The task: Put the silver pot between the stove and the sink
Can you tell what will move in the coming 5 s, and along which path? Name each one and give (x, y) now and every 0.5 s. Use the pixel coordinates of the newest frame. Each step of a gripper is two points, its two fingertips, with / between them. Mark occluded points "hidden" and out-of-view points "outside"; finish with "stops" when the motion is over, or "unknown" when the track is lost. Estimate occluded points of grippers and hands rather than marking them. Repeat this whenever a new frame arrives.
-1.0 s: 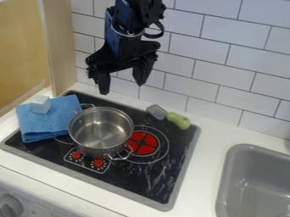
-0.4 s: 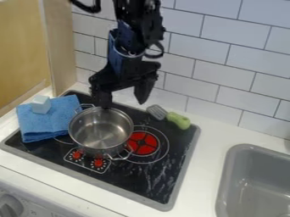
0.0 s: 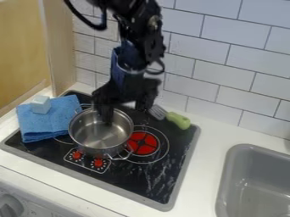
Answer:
silver pot: (101, 132) (98, 134) (93, 137) (93, 139) (94, 133) (134, 126) (181, 128) (205, 136) (208, 142) stops
black robot gripper: (108, 124)/(142, 116) (112, 137)/(137, 132) (119, 142)/(129, 140) (120, 141)/(127, 139) (122, 135)/(128, 133) (162, 130)/(168, 128) (208, 135)/(214, 134) (229, 146)/(237, 145) (229, 154)/(239, 154) (220, 147)/(246, 151) (217, 128)/(253, 131)

